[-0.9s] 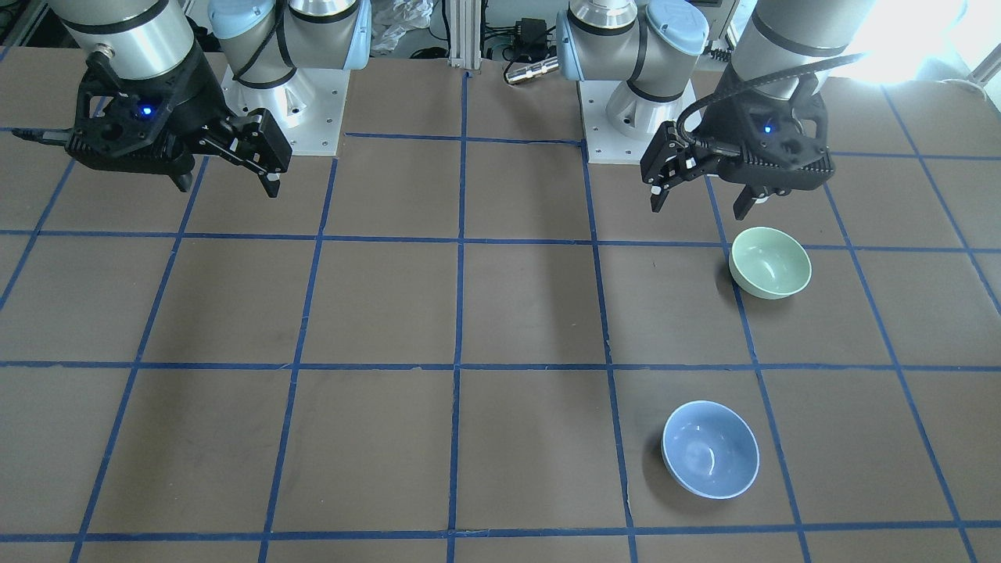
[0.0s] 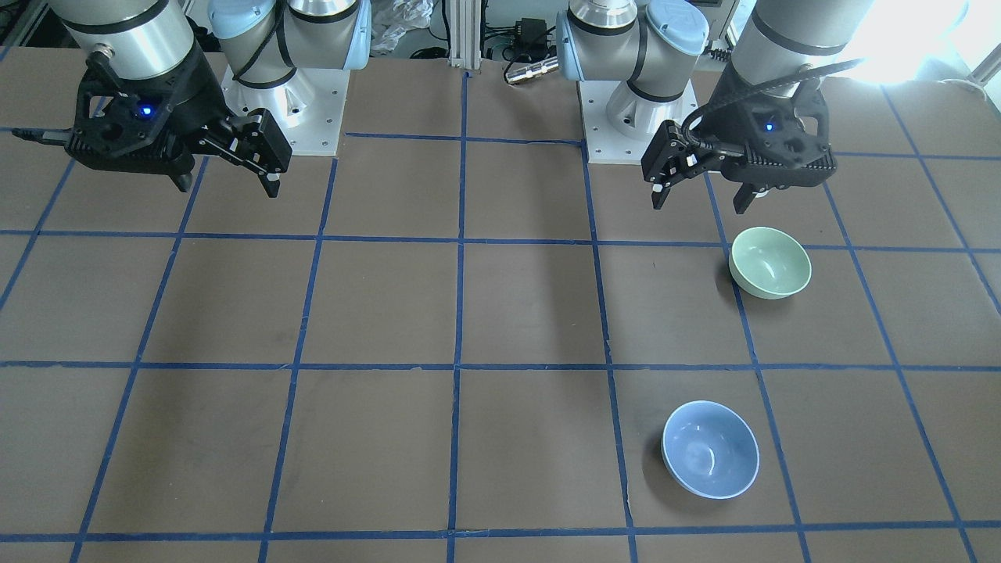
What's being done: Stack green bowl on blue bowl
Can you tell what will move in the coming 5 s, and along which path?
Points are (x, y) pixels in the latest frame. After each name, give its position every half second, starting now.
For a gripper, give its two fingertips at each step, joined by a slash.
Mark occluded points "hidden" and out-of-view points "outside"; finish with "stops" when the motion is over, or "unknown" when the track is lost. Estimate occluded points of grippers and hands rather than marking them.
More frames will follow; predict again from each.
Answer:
green bowl: (770, 263) (770, 263) (770, 263) (770, 263) (770, 263) (769, 262) (768, 261) (783, 275) (782, 329) (777, 396) (753, 425)
robot's left gripper: (731, 210)/(656, 206) (746, 216)/(674, 214) (807, 234)/(746, 231) (831, 245)/(781, 238) (828, 257)/(781, 249) (815, 266)/(773, 259) (798, 268)/(795, 267) (816, 276)/(814, 276) (825, 312)/(823, 312) (824, 388)/(822, 389) (780, 436)/(778, 437)

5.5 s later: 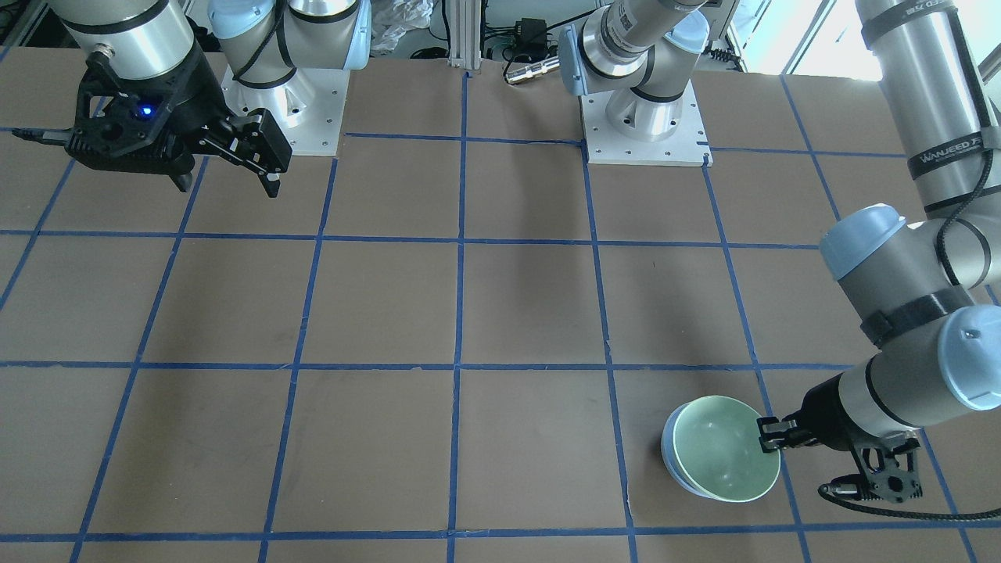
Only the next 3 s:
robot's left gripper: (765, 445)/(763, 445) (761, 440)/(758, 440) (771, 448)/(754, 448) (766, 422)/(725, 423) (710, 312)/(658, 312) (715, 236)/(638, 235) (719, 223)/(642, 222)

